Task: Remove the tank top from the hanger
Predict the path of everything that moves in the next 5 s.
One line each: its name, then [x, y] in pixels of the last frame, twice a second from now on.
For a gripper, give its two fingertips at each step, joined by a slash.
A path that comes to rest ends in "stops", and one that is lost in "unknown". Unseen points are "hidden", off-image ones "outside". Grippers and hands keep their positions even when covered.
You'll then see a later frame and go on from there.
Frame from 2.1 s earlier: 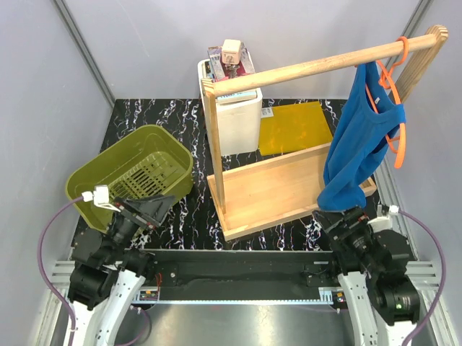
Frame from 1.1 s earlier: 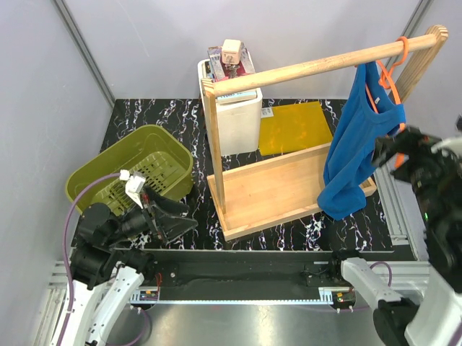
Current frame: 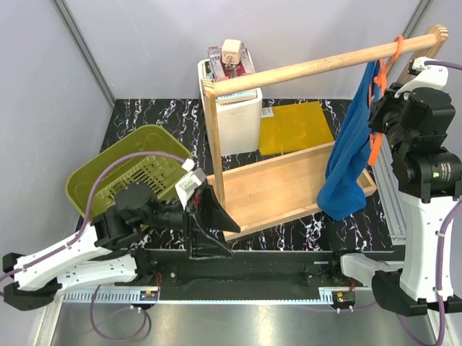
blue tank top: [350, 148] [347, 158] [322, 206] [315, 227] [317, 229] [317, 232] [315, 230] [313, 230] [305, 228] [304, 212] [306, 211]
orange plastic hanger: [380, 99] [376, 131] [327, 210] [322, 239] [328, 243] [329, 247] [327, 250] [336, 250] [342, 216] [337, 174] [334, 158]
robot's left gripper: [241, 229]/[235, 251] [266, 216]/[274, 239] [271, 179]/[294, 197] [276, 184]/[285, 188] [290, 185]/[291, 186] [274, 178]/[294, 192] [281, 183]/[281, 183] [270, 157]/[270, 157] [263, 164]/[263, 164] [261, 153]/[261, 153] [268, 158]/[268, 158]
robot's right gripper: [374, 104]/[378, 105] [376, 137]/[380, 137] [331, 240]/[333, 238] [334, 267]/[336, 265] [346, 273]/[349, 270] [345, 277]/[347, 274] [343, 278]/[345, 276] [357, 307]/[359, 303] [351, 245]/[353, 243] [342, 202]/[344, 202] [338, 164]/[340, 164]

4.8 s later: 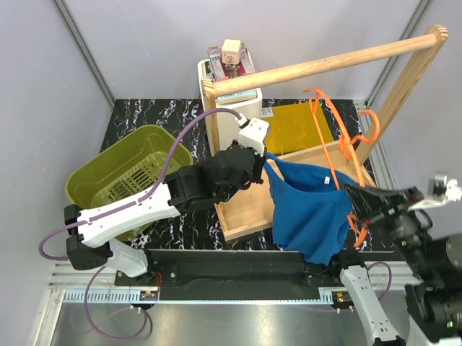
blue tank top: [310, 208] [297, 219] [302, 229] [301, 232] [301, 234] [301, 237] stops
orange plastic hanger: [341, 155] [317, 164] [306, 164] [304, 173] [301, 169] [304, 166] [315, 157] [341, 134] [337, 104] [354, 102] [343, 106]
robot's left gripper: [265, 156]/[265, 156] [255, 157]/[274, 167] [275, 159]/[297, 166] [301, 163]/[317, 165] [301, 148]/[313, 151] [302, 138]/[314, 139] [298, 159]/[315, 160] [272, 223]/[287, 242] [265, 238]/[282, 255] [278, 238]/[301, 255] [277, 237]/[300, 246]
robot's right gripper: [346, 179]/[349, 179] [320, 176]/[322, 176] [313, 180]/[315, 180] [310, 193]/[312, 192] [306, 188]/[323, 187] [312, 196]/[330, 195] [326, 203]/[328, 203] [353, 185]/[357, 185] [345, 143]/[348, 143] [334, 162]/[362, 167] [341, 182]/[371, 188]

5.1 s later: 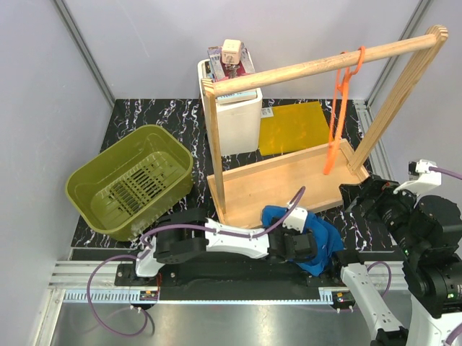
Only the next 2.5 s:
blue tank top: [303, 238] [272, 243] [222, 213] [165, 155] [142, 155] [137, 182]
orange plastic hanger: [341, 107] [341, 101] [353, 100] [349, 101] [352, 104] [354, 108]
robot's left gripper: [279, 237]/[298, 244] [266, 247]/[268, 247] [202, 219]/[205, 219] [149, 149]/[152, 148] [127, 143]/[130, 142] [123, 163]/[149, 150]
robot's right gripper: [342, 183]/[371, 188] [343, 186]/[372, 191] [342, 186]/[371, 191] [333, 192]/[360, 196] [304, 201]/[322, 203] [288, 199]/[298, 205]

